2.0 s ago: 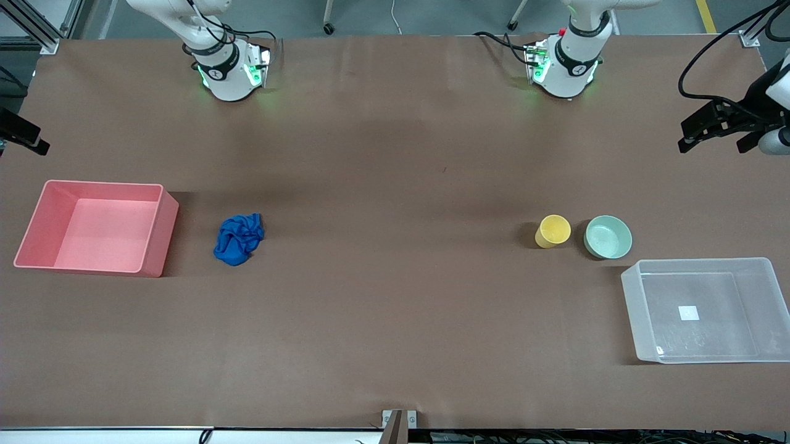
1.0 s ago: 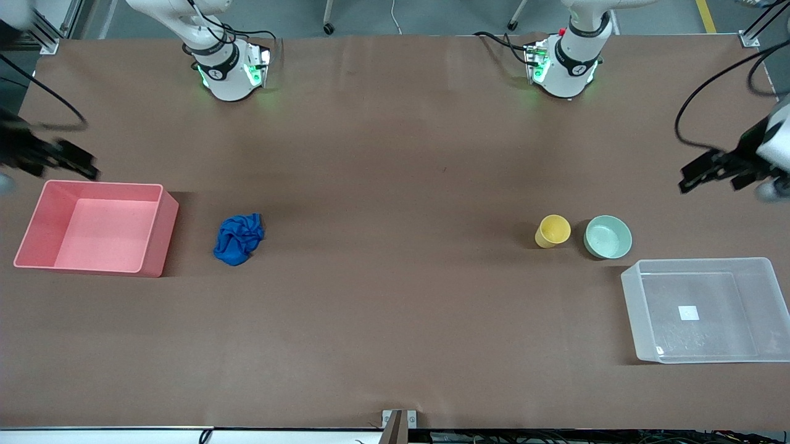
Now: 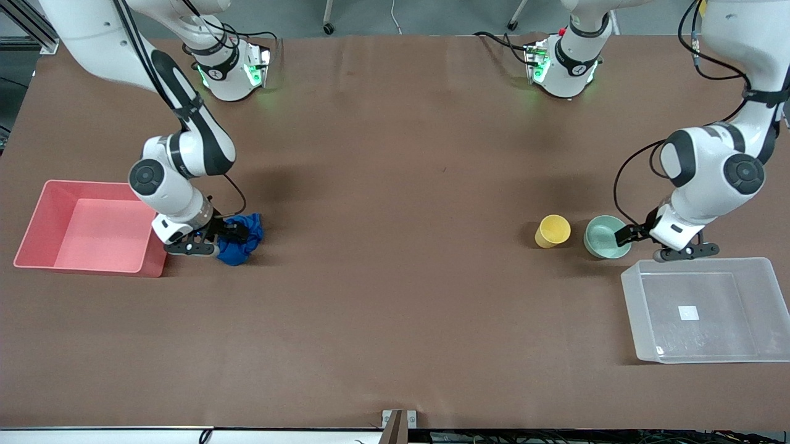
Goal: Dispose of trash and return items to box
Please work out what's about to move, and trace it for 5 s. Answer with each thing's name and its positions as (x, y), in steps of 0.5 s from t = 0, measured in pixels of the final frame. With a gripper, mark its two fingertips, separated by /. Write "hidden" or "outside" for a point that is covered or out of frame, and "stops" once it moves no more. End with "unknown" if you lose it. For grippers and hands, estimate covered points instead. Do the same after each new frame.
crumpled blue cloth: (238, 239) (239, 238) (221, 235) (178, 232) (130, 229) (114, 233) (118, 239) stops
mint green bowl: (607, 237) (607, 237) (603, 241) (621, 249) (648, 258) (681, 287) (690, 319) (680, 323) stops
robot's left gripper: (620, 244)/(652, 240) (608, 242)/(635, 239) (615, 242)/(620, 241) (624, 245)/(626, 245) (657, 249)/(658, 249) (713, 292)/(715, 292) (713, 320)/(714, 320) (690, 319)/(707, 319) (704, 310)/(737, 311) (670, 269)/(711, 273) (600, 219)/(637, 223)
robot's right gripper: (213, 239)/(244, 240) (227, 245)/(245, 245) (218, 240)/(223, 240) (107, 238)/(112, 238) (87, 234)/(92, 234) (89, 236)/(110, 234) (39, 228)/(80, 228) (37, 189)/(83, 193) outside/(34, 148) outside/(31, 149) outside/(22, 147)

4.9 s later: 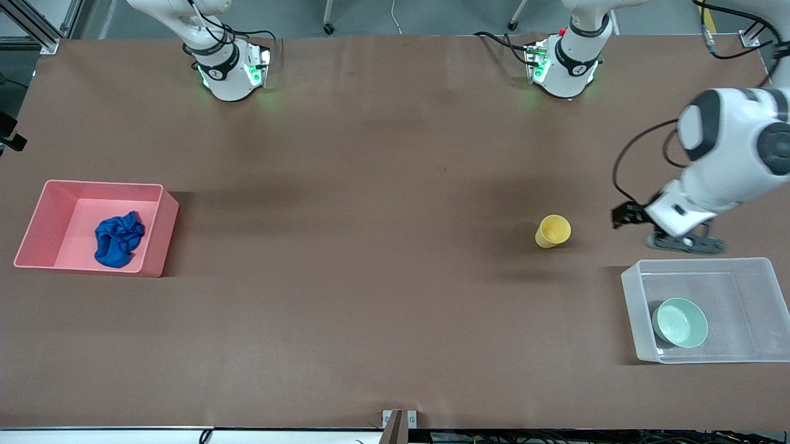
yellow cup: (553, 231) (553, 231) (553, 231) (548, 235) (575, 247) (627, 273) (682, 300) (690, 315) (685, 319) stops
robot's left gripper: (618, 227)/(655, 231) (564, 220)/(597, 224) (547, 232)/(571, 236) (556, 240)/(558, 240) (581, 252)/(582, 252) (661, 283)/(662, 283) (710, 307)/(711, 308) (698, 320)/(700, 321) (712, 323)/(739, 329) (745, 272)/outside (736, 192)/outside

